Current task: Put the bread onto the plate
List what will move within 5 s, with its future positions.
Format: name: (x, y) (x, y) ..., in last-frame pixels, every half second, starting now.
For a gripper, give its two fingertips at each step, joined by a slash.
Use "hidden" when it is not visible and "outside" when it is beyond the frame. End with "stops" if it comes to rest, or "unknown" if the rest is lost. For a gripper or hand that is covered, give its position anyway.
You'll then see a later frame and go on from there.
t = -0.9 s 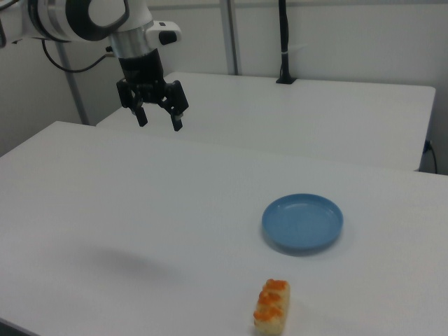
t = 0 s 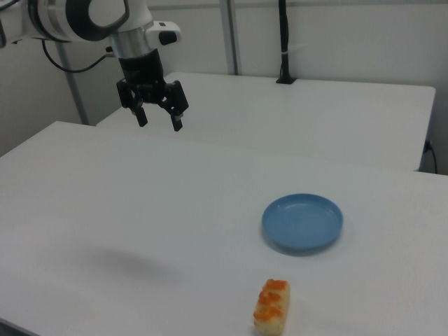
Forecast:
toasted bread: (272, 307) (272, 307) (272, 307) (272, 307) (272, 307) (272, 307) (272, 307) (272, 307) (272, 307) (273, 285) (277, 252)
gripper: (177, 129)/(145, 126) (177, 129)/(145, 126) (179, 132)/(147, 128) (199, 149)/(164, 147) (228, 189)/(186, 187) (265, 236)/(220, 232) (277, 281)/(236, 274) (292, 298)/(251, 289) (297, 313)/(256, 303) (283, 298)/(270, 294) (280, 237)/(275, 235)

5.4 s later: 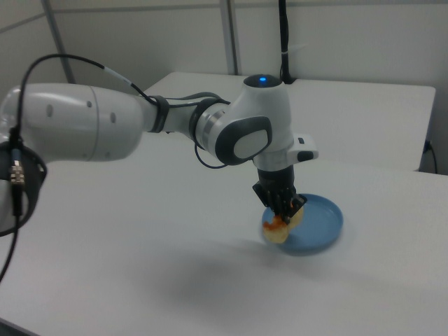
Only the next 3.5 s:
toasted bread: (283, 222) (288, 221) (293, 220) stops
gripper: (286, 225)/(281, 223) (298, 220)/(294, 219) (304, 223)/(289, 216) (313, 212)/(286, 198) (273, 159)/(248, 142) (192, 133)/(172, 115) (174, 133)/(144, 127) (184, 130)/(153, 126)

